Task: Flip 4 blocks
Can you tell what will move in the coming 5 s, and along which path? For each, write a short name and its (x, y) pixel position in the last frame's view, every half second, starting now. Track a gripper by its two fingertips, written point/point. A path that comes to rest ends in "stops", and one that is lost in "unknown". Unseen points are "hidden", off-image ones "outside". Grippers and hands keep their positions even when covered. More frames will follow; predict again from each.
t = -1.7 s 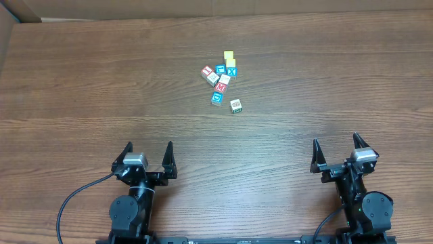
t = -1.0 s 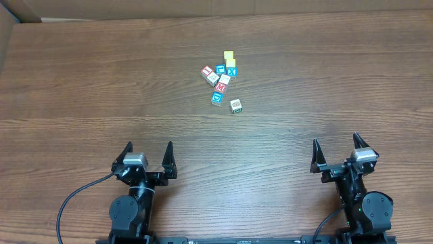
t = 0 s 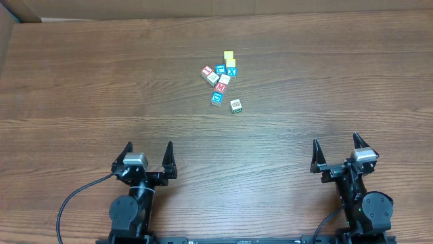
robot's left gripper: (134, 144)/(169, 144) (134, 144)/(169, 144) (134, 144)/(169, 144) (134, 144)/(169, 144) (134, 144)/(169, 144) (134, 144)/(169, 144) (134, 144)/(169, 144) (136, 143)/(171, 144) (124, 141)/(163, 144) (125, 118)/(166, 120) (164, 107)/(178, 107)
robot's right gripper: (315, 140)/(353, 134) (315, 140)/(353, 134) (315, 140)/(353, 134) (315, 140)/(353, 134) (315, 140)/(353, 134) (315, 140)/(353, 134) (316, 139)/(354, 133) (310, 143)/(345, 133) (323, 130)/(364, 120) (296, 98)/(328, 87) (279, 100)/(304, 98)

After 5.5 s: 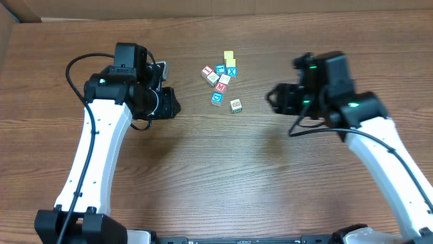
white block with green side: (236, 106) (236, 106) hidden hidden hidden hidden hidden hidden hidden hidden (248, 146)
robot's left gripper: (165, 111)/(180, 109) (151, 112)/(183, 106) stops
robot's right gripper: (263, 97)/(283, 97) (232, 96)/(252, 94) (229, 102)/(245, 99) (228, 106)/(241, 104) (231, 108)/(241, 106) (243, 110)/(251, 109) (251, 138)/(259, 139) (250, 143)/(258, 143) (245, 145)/(256, 146) (238, 142)/(258, 143) (211, 91)/(233, 91)

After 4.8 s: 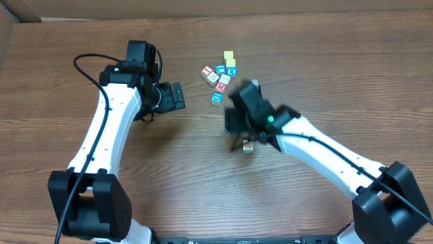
robot's right gripper: (225, 115)/(246, 114) (210, 97)/(231, 97) (206, 98)/(226, 99) (219, 99)/(229, 100) (218, 121)/(229, 121) (219, 146)/(234, 146) (204, 132)/(223, 130) (206, 137)/(206, 137) (221, 149)/(221, 149) (216, 138)/(216, 138) (225, 143)/(225, 143)

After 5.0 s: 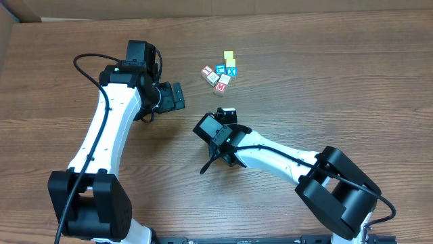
robot's right gripper: (225, 143)/(225, 143) (228, 144)/(228, 144) (227, 142)/(227, 142) (230, 143)/(230, 143) (228, 134)/(228, 134) (236, 125)/(237, 125) (237, 135)/(239, 135) (238, 137)/(239, 137) (223, 134)/(225, 134) (224, 144)/(226, 144) (230, 148)/(232, 148)

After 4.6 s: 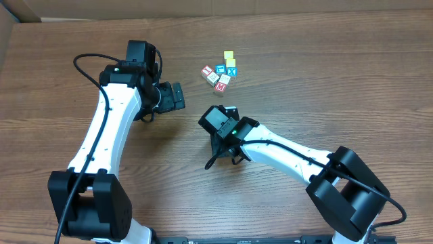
robot's right gripper: (226, 145)/(227, 145) (230, 148)/(232, 148) (233, 139)/(235, 139) (262, 138)/(262, 138) (252, 146)/(253, 146) (247, 134)/(247, 134) (217, 139)/(217, 139) (221, 144)/(221, 144) (227, 148)/(227, 148) (228, 148)/(228, 148) (240, 143)/(240, 143)

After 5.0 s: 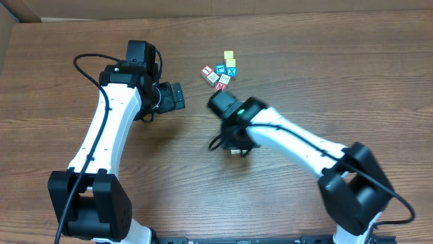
robot's right gripper: (240, 143)/(240, 143) (247, 159)/(247, 159) (248, 158)/(248, 158) (248, 158)/(248, 158) (247, 157)/(247, 157) (248, 159)/(248, 159) (216, 141)/(216, 141) (218, 147)/(218, 147) (224, 145)/(224, 145) stops

